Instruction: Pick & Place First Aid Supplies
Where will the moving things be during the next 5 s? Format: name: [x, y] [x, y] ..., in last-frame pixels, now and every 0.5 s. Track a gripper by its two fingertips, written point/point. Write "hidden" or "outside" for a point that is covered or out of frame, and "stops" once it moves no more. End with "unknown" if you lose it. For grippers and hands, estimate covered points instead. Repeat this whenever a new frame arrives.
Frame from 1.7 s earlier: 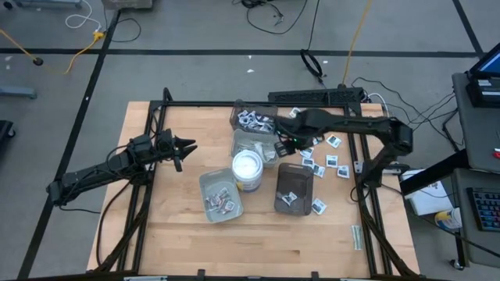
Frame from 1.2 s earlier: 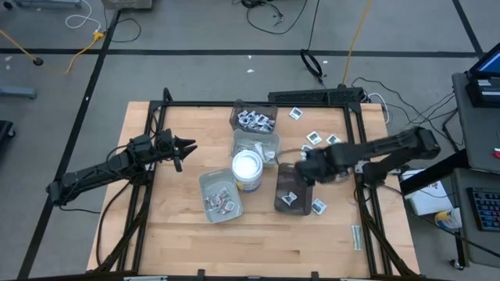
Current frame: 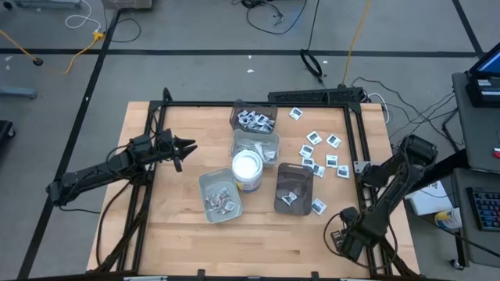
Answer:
long wrapped bandage: hidden hidden [357, 239] [357, 239] hidden hidden hidden hidden [268, 140] [256, 144] [247, 147]
robot's right gripper: [351, 240]/[359, 238] [354, 242]/[361, 240] [355, 243]/[359, 241] [353, 240]/[353, 240] [347, 224]/[347, 224] [345, 204]/[345, 204] [337, 193]/[337, 193] [316, 173]/[316, 173] [279, 143]/[279, 143] [261, 141]/[261, 141] [261, 146]/[262, 143]

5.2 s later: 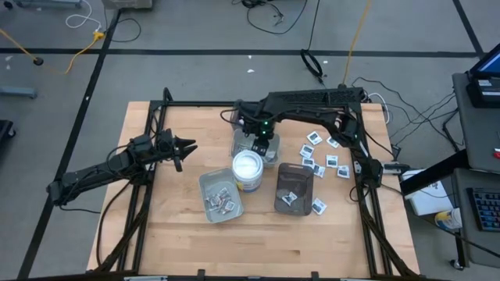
black handheld device: hidden [273, 276] [298, 251] [312, 246] [307, 252] [306, 253] [308, 252] [310, 252] [311, 251] [306, 254] [305, 254]
robot's right gripper: [261, 147]/[263, 141] [267, 130]/[270, 124] [284, 109]/[289, 105] [293, 101]/[299, 98] [292, 115]/[299, 112] [292, 117]/[296, 115] [294, 117]/[294, 117] [294, 107]/[294, 107] [289, 105]/[295, 103] [290, 117]/[296, 114] [290, 117]/[291, 116]

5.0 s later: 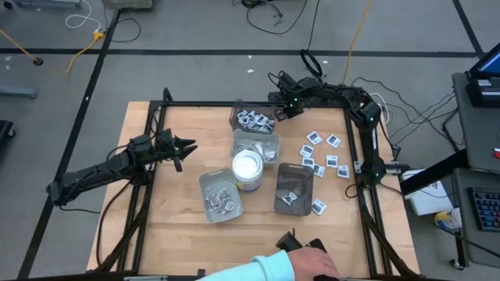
black handheld device: [305, 254] [305, 257] [314, 261] [325, 269] hidden hidden hidden hidden hidden hidden hidden
robot's right gripper: [290, 117]/[291, 116] [293, 119]/[293, 119] [299, 113]/[299, 113] [308, 111]/[308, 111] [306, 128]/[306, 128] [305, 158]/[305, 158] [298, 184]/[298, 184] [297, 190]/[297, 190] [294, 200]/[297, 191] [304, 200]/[305, 191] [318, 198]/[319, 189]

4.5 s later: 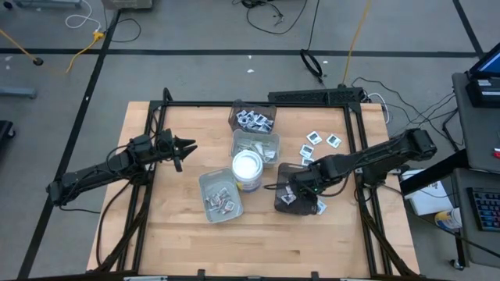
blue and white wipe packet: [319, 206] hidden hidden hidden hidden hidden hidden hidden hidden [284, 194] [284, 194]
robot's right gripper: [304, 200]/[305, 191] [318, 198]/[319, 189] [319, 206]/[320, 197] [320, 209]/[320, 200] [319, 208]/[319, 204] [327, 207]/[327, 207] [329, 199]/[329, 199] [303, 189]/[303, 189] [294, 191]/[294, 191] [295, 196]/[294, 187] [294, 178]/[301, 171]

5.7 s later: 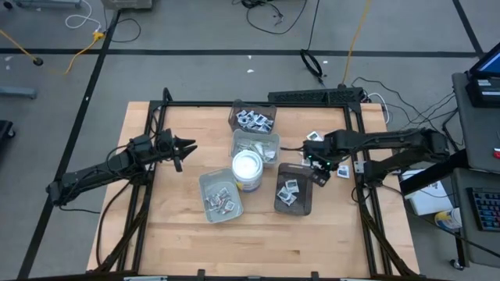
robot's right gripper: [321, 175]/[327, 167] [339, 173]/[344, 165] [339, 170]/[345, 163] [339, 174]/[345, 166] [337, 178]/[341, 173] [340, 176]/[340, 176] [340, 173]/[342, 170] [345, 174]/[351, 165] [342, 175]/[347, 169] [344, 172]/[344, 172] [346, 164]/[346, 164]

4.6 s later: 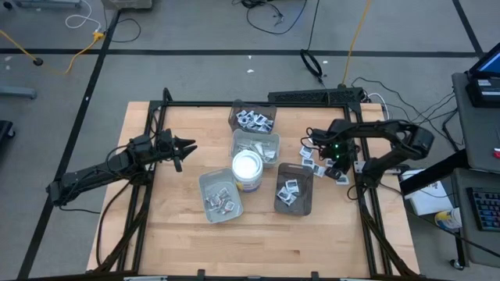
blue and white wipe packet: [342, 179] hidden hidden hidden [287, 187] stops
robot's right gripper: [346, 172]/[346, 172] [345, 160]/[345, 160] [332, 155]/[332, 155] [311, 169]/[311, 169] [294, 182]/[294, 182] [293, 184]/[294, 179] [294, 171]/[297, 165] [307, 157]/[311, 152] [327, 157]/[336, 152] [326, 163]/[335, 161] [326, 163]/[332, 161]

